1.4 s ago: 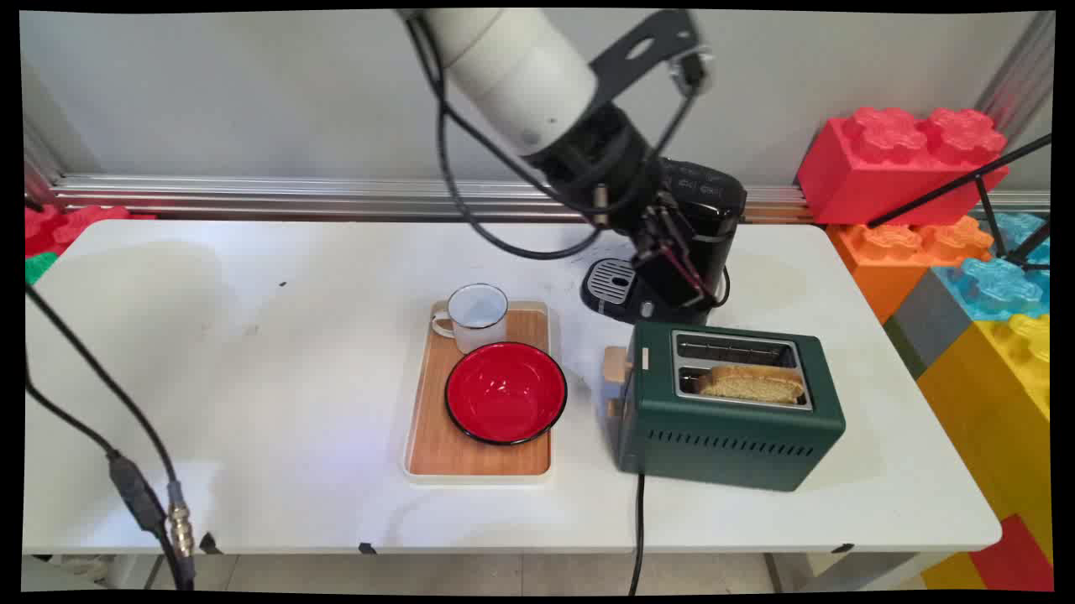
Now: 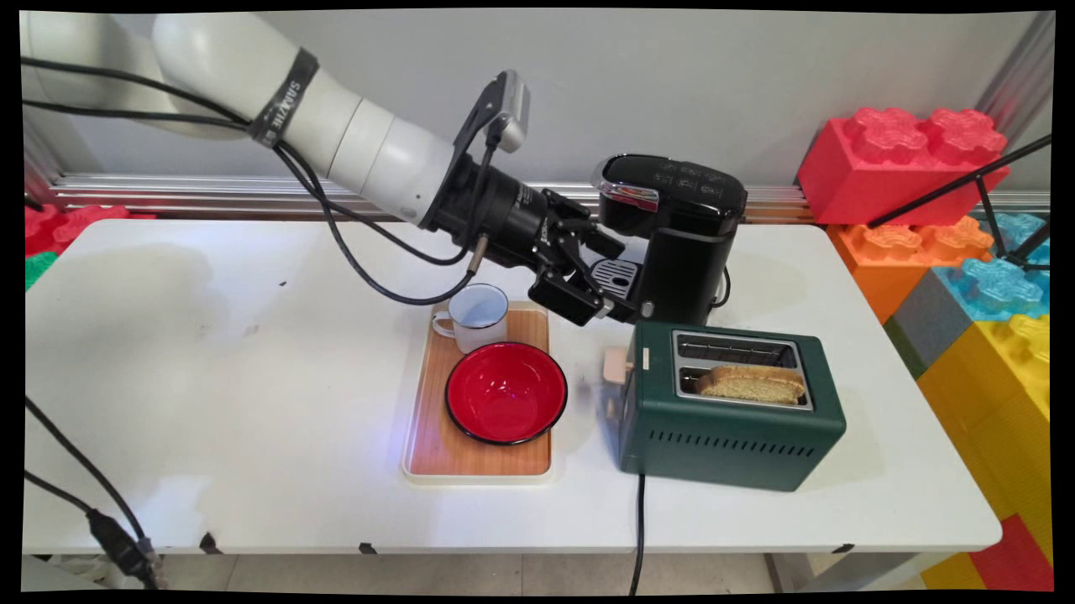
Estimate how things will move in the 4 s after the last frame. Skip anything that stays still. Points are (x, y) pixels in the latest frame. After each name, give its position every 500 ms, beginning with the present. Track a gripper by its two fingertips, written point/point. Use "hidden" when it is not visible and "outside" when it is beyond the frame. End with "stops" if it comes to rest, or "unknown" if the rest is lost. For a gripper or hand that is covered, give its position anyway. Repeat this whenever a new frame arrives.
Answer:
beige toaster lever: (616, 364) (616, 364) (616, 364) (616, 364) (616, 366) (615, 373) (614, 384) (613, 392) (613, 396)
black robot gripper: (633, 315)/(620, 252) (629, 318)/(623, 277) (625, 321)/(625, 302) (623, 333)/(627, 325) (623, 349)/(627, 340) (623, 360)/(627, 352) (621, 372)/(624, 364) (620, 380)/(623, 372) (620, 384)/(623, 376)

